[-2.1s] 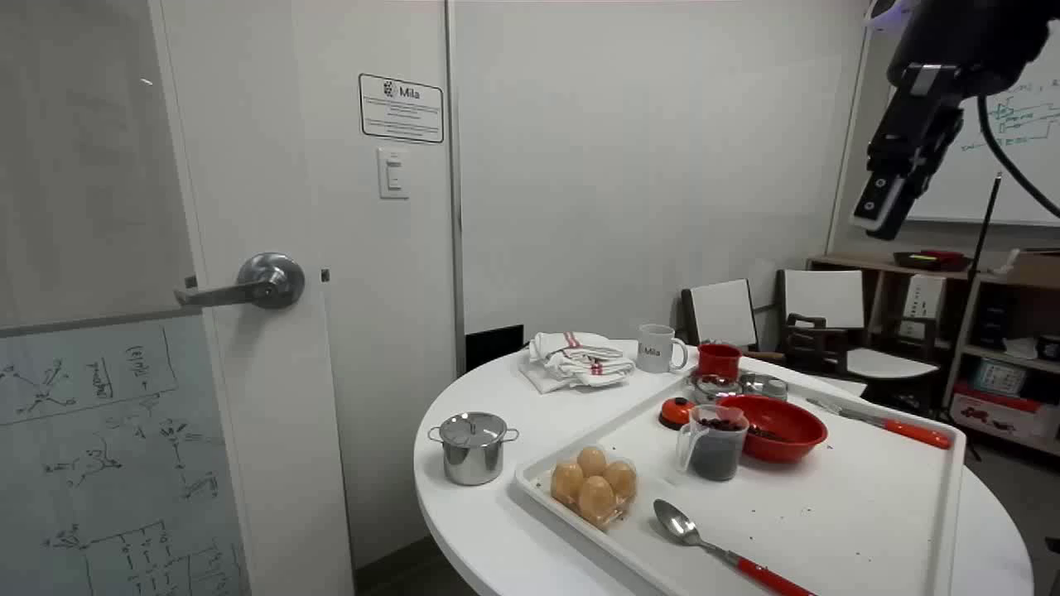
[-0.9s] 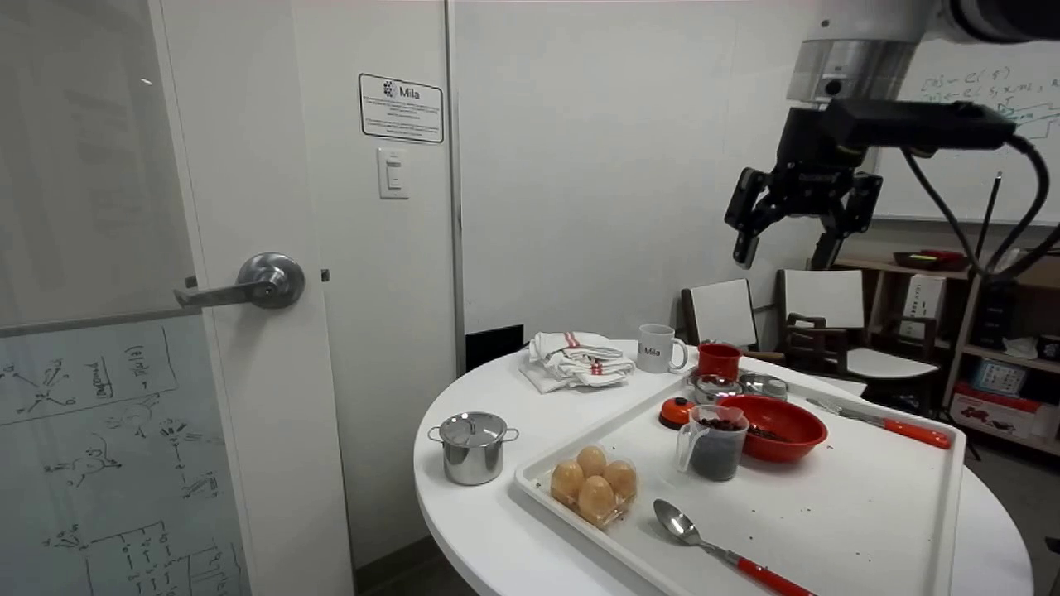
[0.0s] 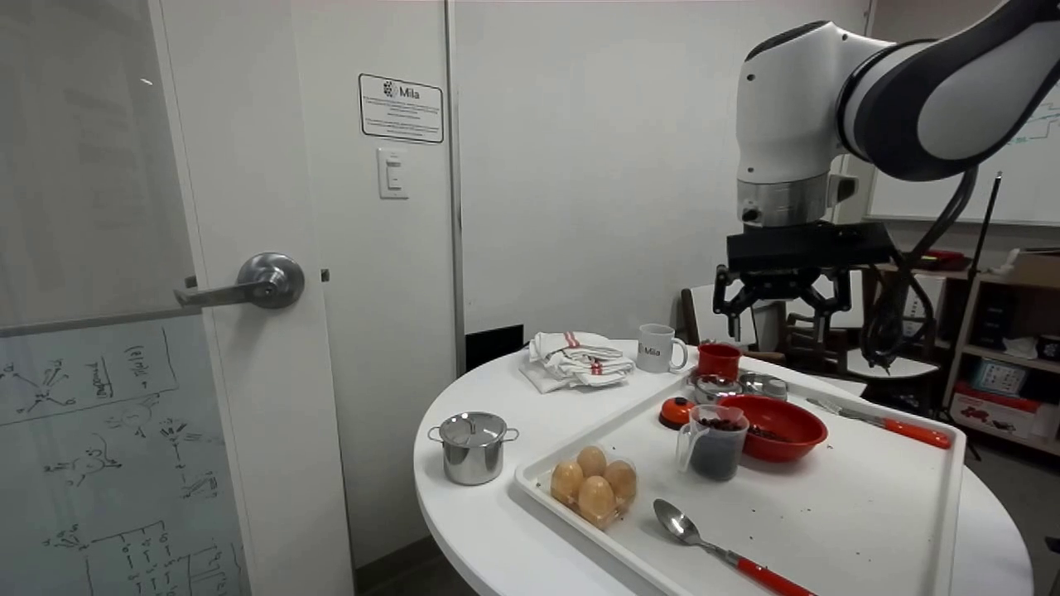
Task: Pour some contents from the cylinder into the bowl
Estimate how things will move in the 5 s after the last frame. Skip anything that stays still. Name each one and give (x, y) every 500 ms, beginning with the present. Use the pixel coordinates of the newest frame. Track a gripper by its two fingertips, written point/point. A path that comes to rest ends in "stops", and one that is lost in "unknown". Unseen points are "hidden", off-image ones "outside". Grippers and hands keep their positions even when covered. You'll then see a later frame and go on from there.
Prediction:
clear measuring cup with dark contents: (714, 442) (714, 442) (714, 442) (714, 442) (714, 442) (714, 442) (714, 442) (720, 436) (732, 424) (766, 407) (785, 412)
gripper: (811, 337)/(737, 337) (830, 384)/(756, 375) (784, 403)/(717, 390) (757, 406)/(697, 386) (742, 418)/(687, 397) (731, 428)/(676, 408) (720, 439)/(670, 421) (717, 441)/(699, 435) (729, 424)/(711, 419) (762, 395)/(742, 389) (789, 395)/(768, 391)

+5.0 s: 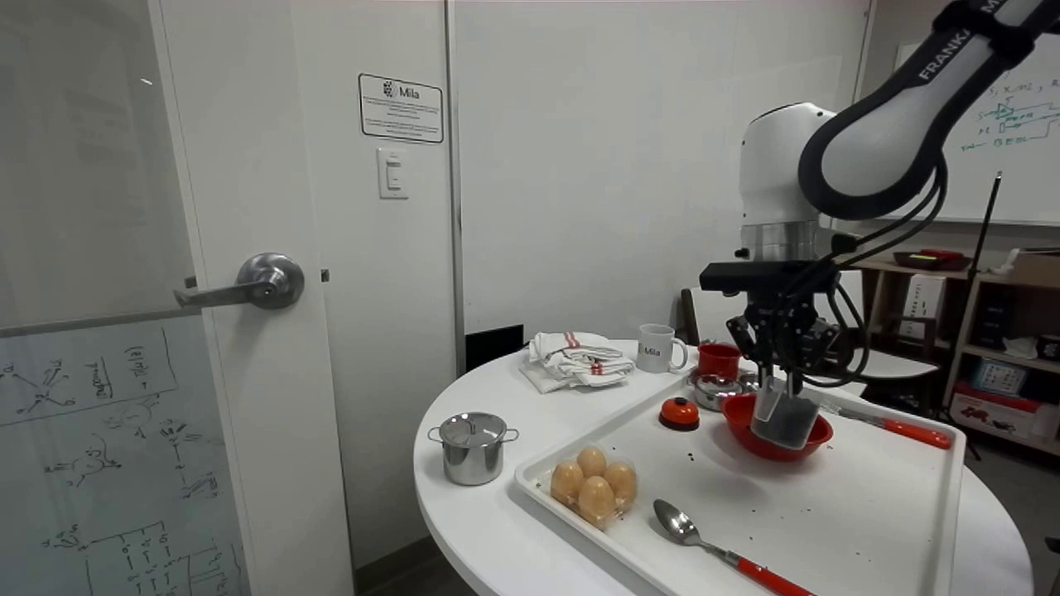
clear measuring cup with dark contents: (785, 412) (782, 414) (782, 412) (767, 395) (751, 377) (738, 360) (753, 350) (769, 347) (787, 375) (801, 397) (810, 425)
gripper: (789, 395)/(768, 391) (786, 393)/(765, 389) (785, 392)/(765, 388) (768, 373)/(754, 369) (749, 351)/(734, 347) (750, 338)/(736, 333) (767, 316)/(752, 310) (790, 323)/(772, 317) (809, 349)/(786, 345) (808, 369)/(785, 366) (825, 412)/(800, 411)

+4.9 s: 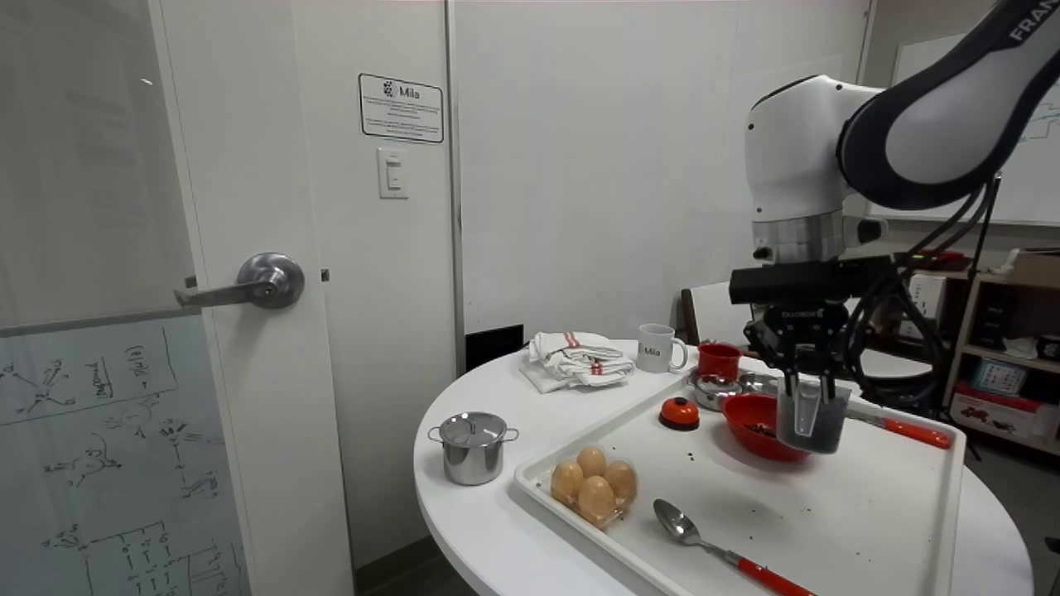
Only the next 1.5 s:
clear measuring cup with dark contents: (812, 416) (805, 453) (792, 479) (787, 479)
gripper: (820, 398)/(796, 396) (816, 444)/(792, 443) (796, 477)/(773, 475) (805, 476)/(758, 471)

